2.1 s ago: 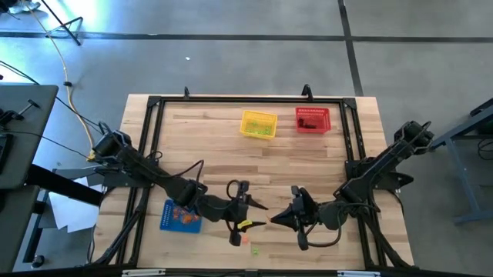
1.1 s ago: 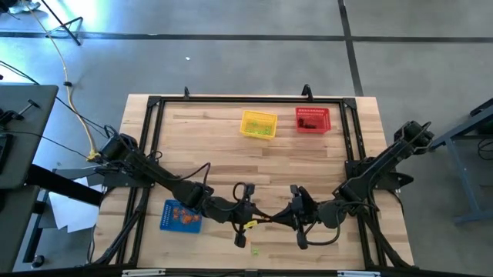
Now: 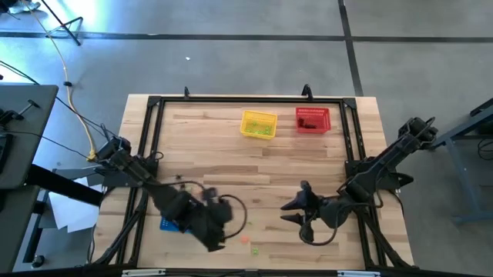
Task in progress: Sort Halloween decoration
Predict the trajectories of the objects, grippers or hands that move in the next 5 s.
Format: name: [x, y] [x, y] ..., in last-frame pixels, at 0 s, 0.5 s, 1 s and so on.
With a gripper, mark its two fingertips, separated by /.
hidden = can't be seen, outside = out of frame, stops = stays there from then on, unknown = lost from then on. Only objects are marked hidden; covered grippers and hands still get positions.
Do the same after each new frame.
robot's left gripper: [230, 220]/[230, 220] [183, 225]/[184, 226] [181, 215]/[182, 215] [184, 216]/[187, 220] [225, 219]/[227, 227] [242, 228]/[243, 236] [243, 227]/[244, 236] [242, 227]/[243, 235] [241, 226]/[242, 234] [240, 225]/[241, 234] [236, 223]/[237, 231]
robot's right gripper: [280, 217]/[281, 209] [285, 214]/[286, 207] [285, 214]/[286, 207] [286, 215]/[287, 208] [279, 216]/[281, 209] [256, 226]/[256, 219] [253, 223]/[251, 216] [250, 225]/[249, 218] [249, 223]/[248, 217] [248, 219]/[248, 219] [250, 221]/[250, 221]

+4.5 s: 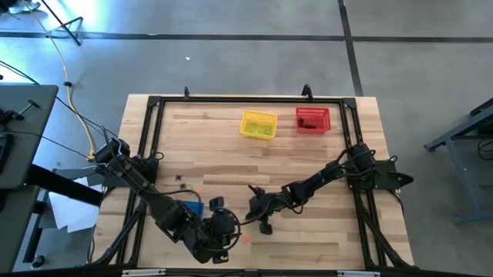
green toy spider: [250, 222] [253, 216] [256, 210] [259, 200] [263, 194] [264, 193] hidden hidden hidden hidden hidden
robot's left gripper: [240, 225]/[241, 234] [236, 223]/[237, 231] [239, 215]/[240, 223] [253, 203]/[255, 212] [257, 192]/[260, 203] [262, 189]/[265, 200] [264, 190]/[265, 193] [264, 192]/[264, 193] [263, 142]/[263, 142] [256, 121]/[256, 121] [260, 128]/[260, 128]
robot's right gripper: [248, 219]/[248, 219] [250, 221]/[250, 221] [255, 212]/[255, 212] [261, 200]/[261, 200] [264, 192]/[264, 192] [266, 192]/[266, 192] [265, 192]/[265, 192] [268, 184]/[269, 179] [280, 180]/[284, 171] [294, 175]/[298, 168] [294, 172]/[299, 166]

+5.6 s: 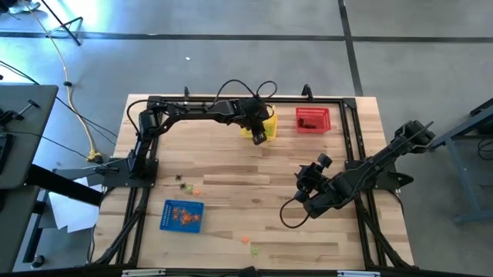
robot's left gripper: [263, 125]/[265, 130] [255, 154]/[255, 160] [243, 212]/[244, 220] [238, 231]/[239, 239] [245, 234]/[246, 241] [244, 234]/[244, 241] [248, 239]/[248, 245] [246, 234]/[246, 240] [245, 226]/[244, 232] [248, 230]/[247, 236] [249, 229]/[248, 235]
robot's right gripper: [295, 173]/[299, 167] [294, 178]/[298, 171] [271, 210]/[273, 202] [263, 244]/[263, 237] [265, 258]/[263, 250] [277, 255]/[276, 246] [280, 261]/[279, 251] [285, 264]/[283, 255] stops

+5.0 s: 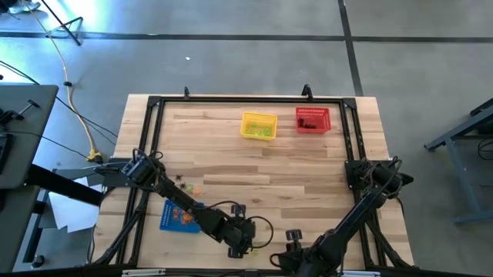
robot's left gripper: [249, 229]/[248, 235] [247, 222]/[247, 229] [242, 218]/[242, 224] [244, 223]/[244, 223] [247, 228]/[247, 228] [209, 220]/[209, 220] [184, 217]/[184, 217] [188, 220]/[188, 220] [190, 222]/[190, 222] [190, 222]/[192, 226] [190, 227]/[193, 232]

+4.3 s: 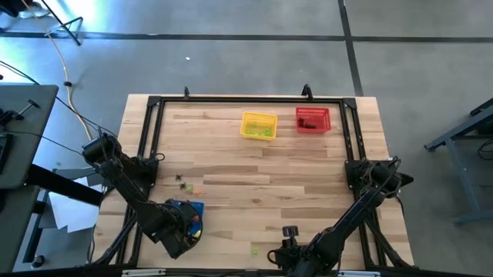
robot's left gripper: [191, 222]/[192, 223] [187, 223]/[191, 228] [212, 234]/[214, 241] [244, 255]/[244, 262] [249, 243]/[248, 249] [253, 241]/[252, 248] [251, 252]/[250, 259] [257, 251]/[254, 257] [256, 250]/[254, 256] [261, 249]/[258, 255] [264, 248]/[261, 254]
robot's right gripper: [280, 261]/[279, 252] [280, 261]/[279, 252] [280, 261]/[280, 252] [283, 265]/[283, 255] [285, 266]/[284, 256] [298, 270]/[298, 261] stops

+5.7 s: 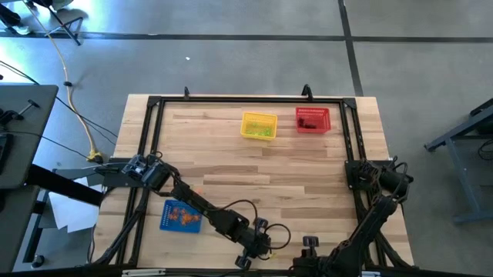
robot's left gripper: [262, 244]/[260, 250] [262, 243]/[262, 243] [267, 244]/[267, 244] [267, 217]/[267, 217] [272, 167]/[272, 167] [263, 126]/[263, 126] [259, 120]/[259, 120] [251, 128]/[251, 128] [252, 127]/[252, 128] [254, 128]/[255, 131] [227, 160]/[228, 164]
robot's right gripper: [299, 271]/[298, 262] [298, 270]/[297, 261] [297, 270]/[297, 261] [297, 271]/[296, 261] [297, 262]/[297, 253] [298, 229]/[300, 221] [295, 215]/[298, 208] [295, 216]/[298, 208] [295, 217]/[297, 209] [295, 214]/[297, 206] [288, 186]/[292, 179]

